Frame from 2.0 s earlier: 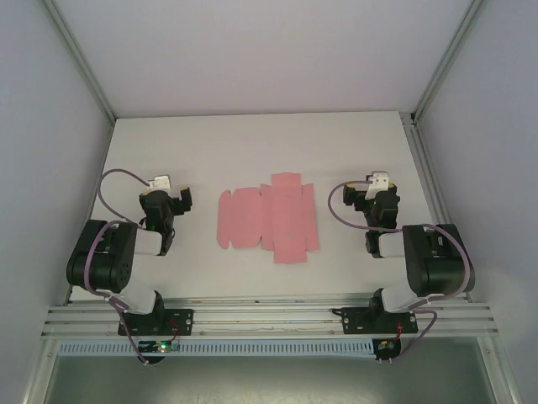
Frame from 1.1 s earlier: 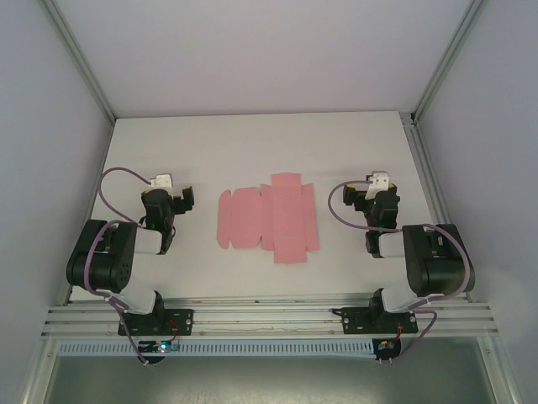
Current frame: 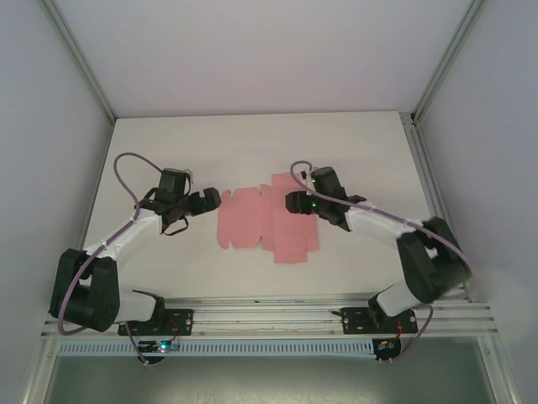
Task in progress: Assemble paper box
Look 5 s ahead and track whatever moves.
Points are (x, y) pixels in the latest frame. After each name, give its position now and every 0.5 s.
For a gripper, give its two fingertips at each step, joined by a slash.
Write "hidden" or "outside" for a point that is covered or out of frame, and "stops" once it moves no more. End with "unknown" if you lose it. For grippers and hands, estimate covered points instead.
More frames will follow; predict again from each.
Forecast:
pink paper box blank: (271, 218) (271, 212) (269, 206) (270, 203) (273, 198) (274, 201) (275, 196) (279, 163) (283, 160) (283, 162) (271, 181)
robot's left gripper: (191, 205)/(216, 197) (206, 220)/(230, 211) (214, 222)/(233, 211) (225, 219)/(238, 210) (229, 202)/(239, 194) (243, 191)/(248, 189) (238, 193)/(239, 193) (232, 190)/(232, 190) (220, 189)/(220, 189) (217, 188)/(217, 189) (171, 183)/(200, 180)
robot's right gripper: (289, 197)/(305, 196) (294, 202)/(306, 203) (293, 197)/(305, 199) (293, 197)/(303, 199) (292, 196)/(302, 198) (291, 196)/(301, 198) (296, 193)/(313, 193) (321, 192)/(339, 185) (330, 189)/(335, 183) (331, 183)/(332, 182) (320, 176)/(320, 176)

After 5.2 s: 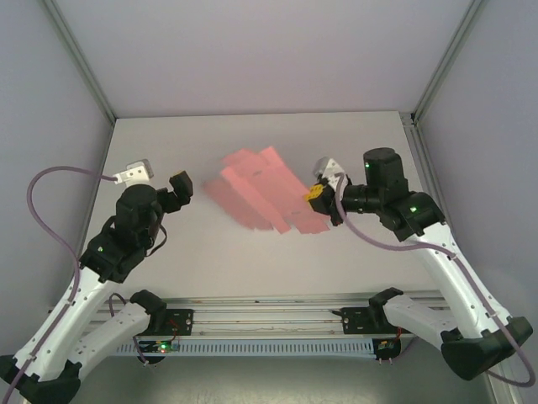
pink paper box blank: (264, 193) (280, 242) (274, 239) (272, 237) (269, 240) (268, 239) (266, 237) (259, 228) (245, 213) stops
robot's left gripper: (149, 185)/(181, 174) (160, 188)/(192, 178) (200, 190)/(227, 188) (221, 190)/(243, 193) (228, 188)/(249, 197) (236, 189)/(247, 198) (243, 194)/(246, 196) (246, 191)/(249, 193) (257, 186)/(264, 189) (175, 182)/(206, 178) (176, 200)/(202, 188)
robot's right gripper: (305, 196)/(305, 195) (299, 205)/(299, 205) (287, 199)/(287, 199) (285, 197)/(285, 196) (285, 200)/(285, 200) (285, 199)/(285, 199) (283, 198)/(283, 197) (280, 197)/(281, 197) (270, 187)/(270, 187) (283, 185)/(283, 185) (280, 193)/(280, 193)

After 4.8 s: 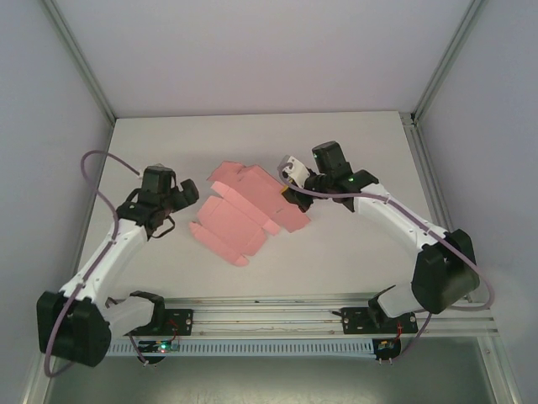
pink paper box blank: (246, 212) (248, 209) (246, 210) (250, 214) (253, 218) (256, 221) (256, 230) (255, 239) (258, 245) (259, 228) (260, 227)
robot's left gripper: (162, 201)/(190, 188) (183, 200)/(208, 190) (205, 189)/(219, 187) (214, 181)/(214, 181) (226, 195)/(226, 196) (229, 198)/(229, 198) (212, 202)/(231, 203) (188, 182)/(220, 179) (210, 194)/(237, 198) (196, 197)/(221, 198) (223, 208)/(230, 209)
robot's right gripper: (281, 191)/(281, 191) (287, 188)/(287, 188) (286, 193)/(286, 192) (288, 190)/(288, 189) (288, 192)/(288, 192) (285, 195)/(285, 195) (281, 196)/(281, 196) (284, 209)/(284, 209) (284, 205)/(284, 205) (288, 199)/(288, 199) (288, 199)/(288, 198)

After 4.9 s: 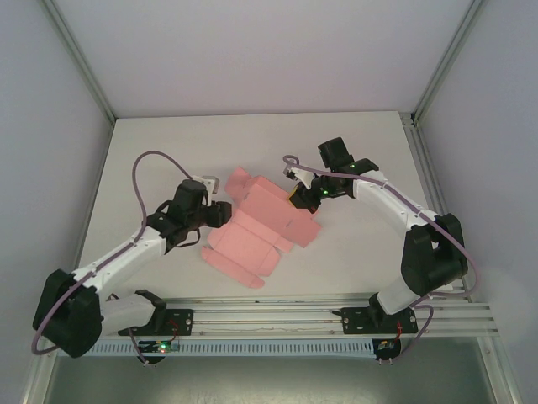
pink paper box blank: (260, 226) (262, 229) (271, 232) (270, 227) (269, 220) (270, 217) (269, 222) (272, 223) stops
robot's left gripper: (217, 205)/(229, 207) (239, 213)/(239, 213) (256, 221)/(256, 221) (226, 191)/(254, 200) (163, 199)/(193, 188) (165, 194)/(191, 181) (200, 173)/(218, 166) (218, 194)/(231, 193) (238, 198)/(248, 199) (240, 214)/(250, 216) (247, 208)/(257, 212)
robot's right gripper: (288, 199)/(288, 199) (288, 199)/(288, 199) (293, 202)/(293, 202) (290, 197)/(290, 197) (279, 180)/(279, 180) (278, 189)/(278, 189) (278, 192)/(278, 192) (280, 192)/(280, 191) (282, 192)/(282, 192) stops

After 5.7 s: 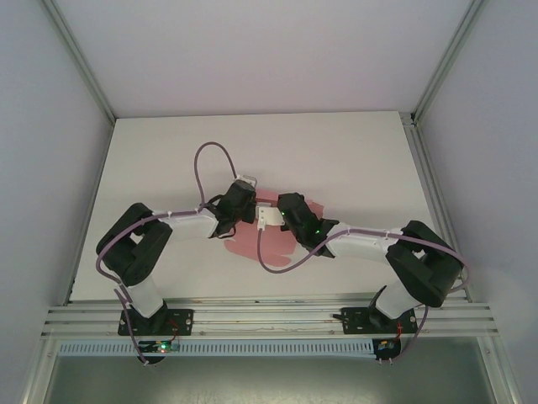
pink paper box blank: (271, 226) (270, 226) (271, 222) (272, 218) (271, 217) (270, 215) (270, 207) (273, 209) (275, 203) (270, 201) (268, 205)
robot's left gripper: (246, 201)/(251, 202) (246, 200)/(249, 200) (246, 198)/(249, 198) (248, 197)/(250, 198) (249, 197)/(251, 197) (244, 190)/(246, 190) (241, 185)/(242, 185) (244, 188)/(245, 188) (248, 185)/(249, 185) (234, 187)/(236, 187) (237, 188)/(239, 188)
robot's right gripper: (281, 197)/(281, 197) (280, 199)/(280, 199) (284, 214)/(290, 186) (287, 172)/(313, 149) (279, 186)/(303, 169) (303, 164)/(336, 153) (301, 177)/(330, 165) (288, 181)/(314, 170) (298, 174)/(325, 167) (327, 182)/(353, 182) (299, 183)/(318, 179)

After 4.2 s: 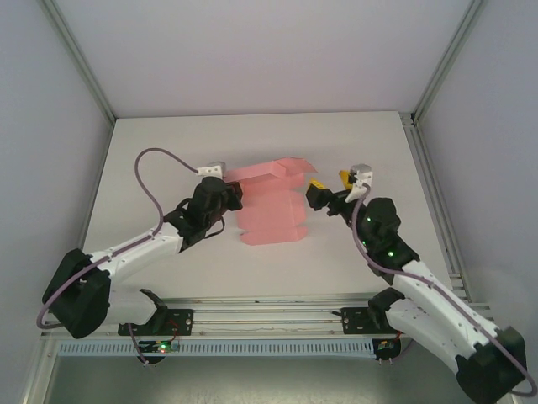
pink paper box blank: (271, 199) (269, 203) (268, 205) (264, 205) (258, 209) (257, 221) (256, 218) (257, 214) (265, 204) (276, 189) (267, 196)
robot's left gripper: (237, 185)/(239, 185) (235, 186)/(237, 186) (239, 189)/(240, 189) (236, 190)/(238, 190) (232, 195)/(233, 195) (233, 196)/(234, 196) (232, 198)/(233, 198) (230, 197)/(232, 197) (237, 195)/(238, 195) (241, 189)/(242, 188) (237, 190)/(239, 190)
robot's right gripper: (313, 178)/(340, 172) (313, 186)/(335, 186) (284, 186)/(305, 177) (284, 186)/(309, 175) (339, 171)/(366, 165) (289, 198)/(297, 189) (271, 209)/(278, 198) (268, 191)/(277, 183) (282, 170)/(282, 170) (286, 155)/(286, 155) (279, 161)/(291, 156)

